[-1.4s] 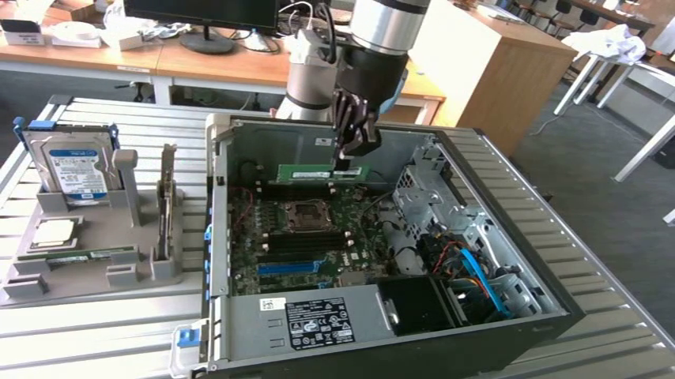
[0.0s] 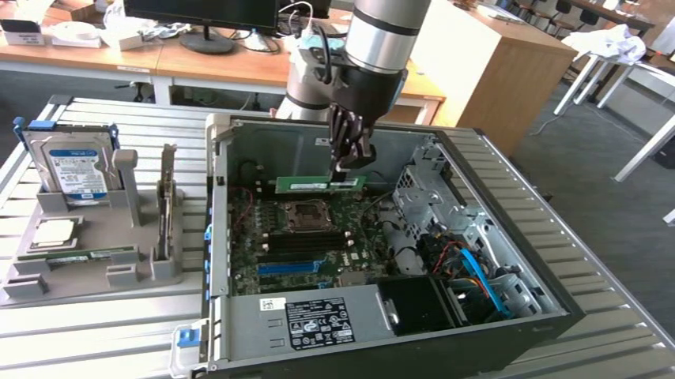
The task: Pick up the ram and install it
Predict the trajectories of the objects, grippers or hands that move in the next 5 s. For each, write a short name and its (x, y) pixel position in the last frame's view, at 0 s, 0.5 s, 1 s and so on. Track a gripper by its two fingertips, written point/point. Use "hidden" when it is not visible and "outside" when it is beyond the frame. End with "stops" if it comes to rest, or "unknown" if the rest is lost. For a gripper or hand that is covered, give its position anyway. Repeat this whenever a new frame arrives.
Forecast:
green RAM stick: (321, 184) (320, 185) (320, 186) (320, 187) (320, 188) (320, 190) (321, 192) (321, 193) (320, 195) (320, 198) (319, 202)
gripper: (334, 179)/(335, 180) (333, 182)/(334, 183) (333, 183)/(334, 184) (333, 183)/(334, 184) (333, 183)/(334, 184) (334, 185)/(334, 186) (335, 187)/(335, 188) (335, 187)/(335, 188) (334, 189)/(334, 190) (333, 193)/(334, 194) (332, 198)/(332, 199)

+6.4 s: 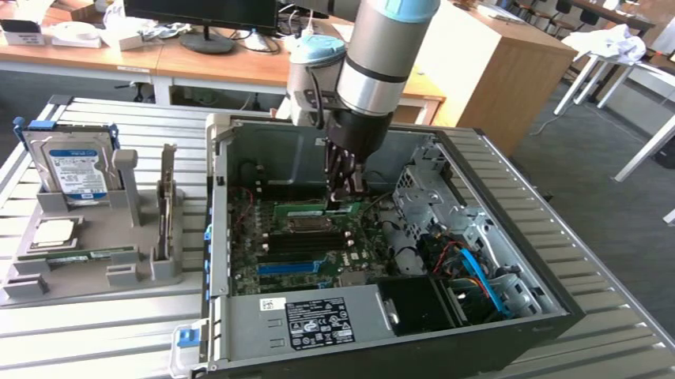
green RAM stick: (316, 211) (316, 213) (315, 216) (314, 219) (313, 221) (313, 223) (313, 226) (312, 228) stops
gripper: (330, 208)/(330, 209) (329, 210)/(329, 211) (328, 213)/(328, 214) (328, 215)/(328, 216) (327, 217)/(327, 218) (326, 220)/(326, 221) (325, 222)/(326, 223) (325, 224)/(325, 225) (324, 226)/(324, 227) stops

